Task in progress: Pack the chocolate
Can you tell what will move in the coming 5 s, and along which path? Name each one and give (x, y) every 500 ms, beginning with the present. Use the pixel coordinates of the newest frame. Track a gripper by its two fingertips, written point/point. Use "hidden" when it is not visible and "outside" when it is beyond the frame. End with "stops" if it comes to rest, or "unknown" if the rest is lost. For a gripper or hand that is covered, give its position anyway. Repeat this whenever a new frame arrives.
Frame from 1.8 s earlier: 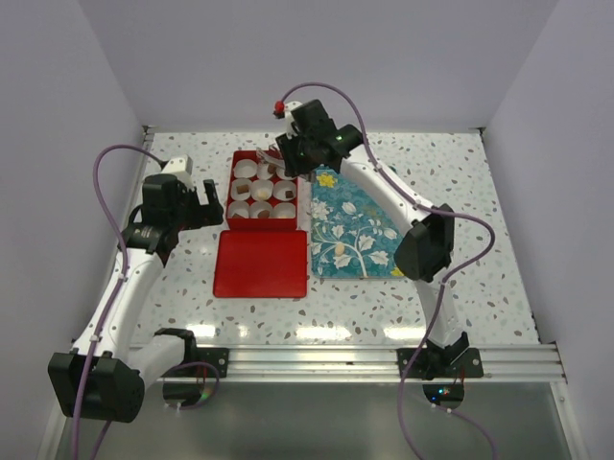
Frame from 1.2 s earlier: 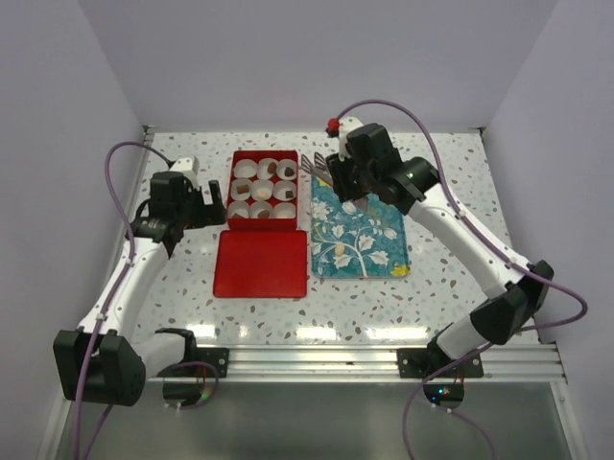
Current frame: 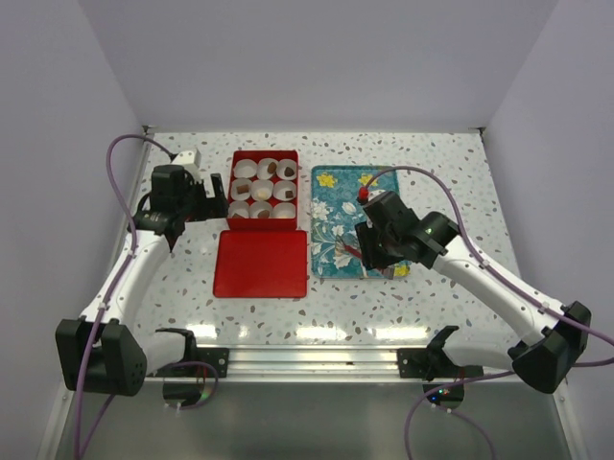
metal tongs: (364, 258) (359, 261) (357, 261) (356, 260) (355, 254) (364, 241) (382, 222) (347, 183) (300, 162) (275, 169) (269, 175)
white chocolate piece: (339, 249) (339, 249) (339, 249) (339, 249) (339, 241) (348, 227) (367, 210) (330, 172) (280, 152) (255, 159) (248, 166)
robot's right gripper: (364, 263)/(375, 259) (359, 266)/(371, 263) (356, 268)/(368, 264) (356, 266)/(365, 263) (354, 257)/(362, 255) (363, 249)/(371, 246) (382, 232)/(390, 230) (352, 191)/(360, 188) (300, 163)/(307, 160) (277, 177)/(284, 174) (272, 178)/(279, 176)

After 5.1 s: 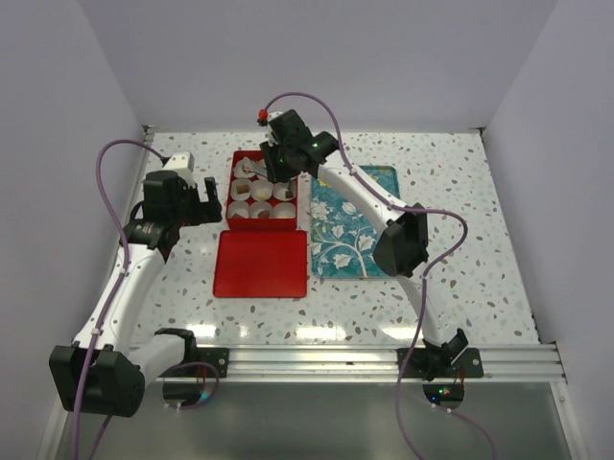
metal tongs: (268, 176) (265, 174) (265, 168) (272, 165) (327, 140) (420, 177) (432, 210) (429, 232) (424, 245) (420, 253) (422, 246)
robot's right gripper: (270, 178)/(277, 176) (267, 176)/(274, 174) (264, 175)/(274, 171) (271, 173)/(280, 170) (330, 147)/(339, 145) (420, 183)/(432, 181) (428, 226)/(439, 225) (426, 249)/(437, 248) (420, 254)/(430, 253) (418, 257)/(427, 256) (418, 249)/(426, 249)

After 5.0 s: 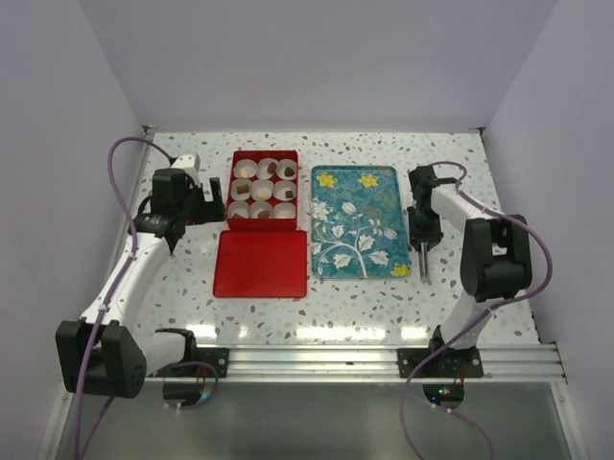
metal tongs: (422, 246) (423, 222) (426, 209) (427, 203) stops
robot's left gripper: (190, 210)/(224, 207) (188, 210)/(222, 208) (188, 211)/(222, 208) (186, 210)/(220, 207) (181, 211)/(216, 209) (176, 232)/(212, 231) (195, 243)/(223, 245) (203, 263)/(222, 260) (209, 267)/(220, 265) (218, 260)/(218, 260) (224, 257)/(224, 257)
robot's right gripper: (418, 249)/(426, 249) (420, 228)/(428, 228) (419, 216)/(434, 217) (414, 214)/(439, 214) (412, 209)/(441, 210) (416, 173)/(448, 176) (418, 164)/(450, 168) (414, 163)/(445, 167) stops

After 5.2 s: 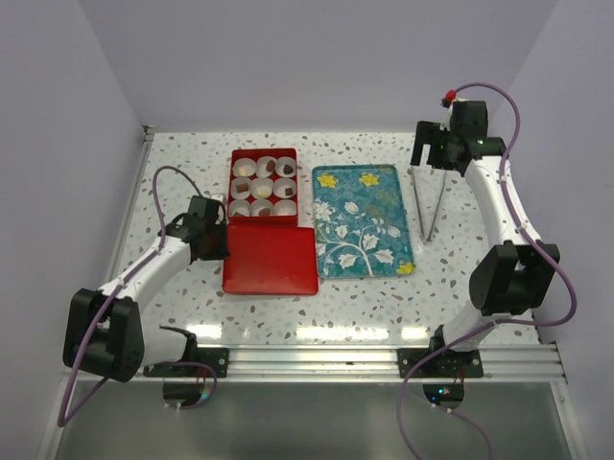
flat red lid: (271, 260) (270, 253) (272, 241) (283, 220) (291, 205) (294, 198) (297, 189) (309, 176) (315, 178) (316, 183) (317, 187)
robot's left gripper: (225, 254)/(226, 254) (224, 243)/(224, 243) (224, 236)/(224, 236) (236, 211)/(236, 211) (242, 201)/(242, 201) (246, 194)/(246, 194) (248, 192)/(250, 192) (242, 178)/(261, 172) (265, 175)/(274, 153) (278, 179)/(281, 149) (286, 180)/(286, 172)
robot's right gripper: (413, 160)/(444, 164) (408, 163)/(438, 166) (401, 165)/(430, 169) (371, 172)/(394, 177) (327, 194)/(348, 194) (316, 202)/(327, 201) (315, 203)/(316, 203) (326, 189)/(326, 188) (329, 189)/(330, 188) (321, 193)/(322, 192) (325, 194)/(325, 192)

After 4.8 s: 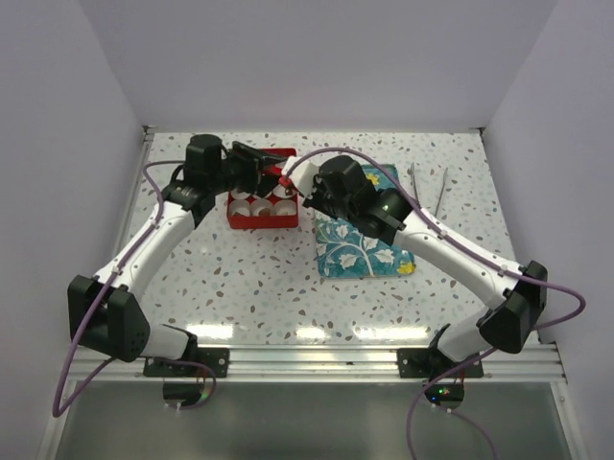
flat red lid: (318, 186) (316, 187) (311, 180) (311, 175) (307, 172) (295, 165) (282, 149) (283, 152) (283, 154) (281, 156) (279, 161)
robot's left gripper: (285, 177)/(287, 158) (286, 184)/(286, 177) (287, 185)/(286, 180) (295, 175)/(294, 171) (289, 172)/(289, 168) (278, 163)/(277, 159) (264, 145)/(265, 142) (263, 155)/(263, 153) (264, 156)/(263, 155) (263, 155)/(263, 154) (262, 161)/(262, 160)
robot's right gripper: (321, 193)/(322, 192) (324, 189)/(329, 177) (328, 189)/(338, 168) (339, 197)/(352, 174) (349, 206)/(367, 182) (357, 210)/(381, 185) (348, 160)/(378, 138) (339, 151)/(355, 145) (328, 166)/(335, 164) (328, 174)/(329, 173) (317, 180)/(317, 181)

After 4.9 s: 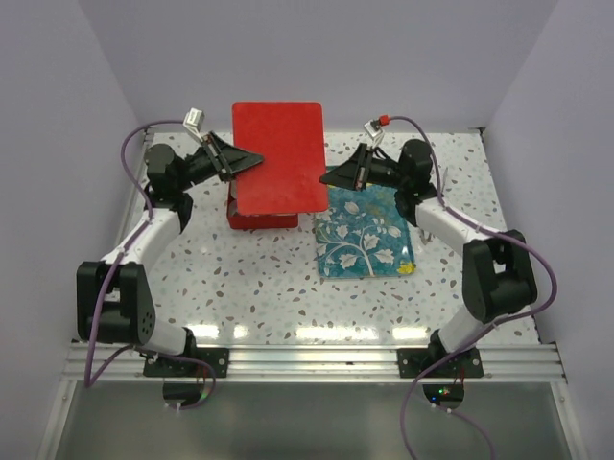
flat red lid: (279, 158) (279, 170) (280, 168) (278, 151) (277, 167) (277, 178) (277, 182) (276, 182) (277, 185) (271, 182) (268, 183)
robot's left gripper: (262, 159)/(263, 157) (265, 168)/(265, 167) (264, 168)/(264, 162) (230, 162)/(244, 152) (217, 179)/(235, 167) (219, 184)/(237, 172) (219, 187)/(237, 176) (226, 193)/(245, 183) (228, 195)/(248, 186) stops
robot's right gripper: (320, 180)/(321, 181) (308, 176)/(307, 179) (303, 174)/(303, 175) (299, 160)/(299, 160) (293, 169)/(293, 170) (293, 183)/(293, 184) (296, 186)/(297, 188) (295, 185)/(297, 188) (297, 196)/(303, 200) (289, 187)/(297, 191) (289, 196)/(297, 199)

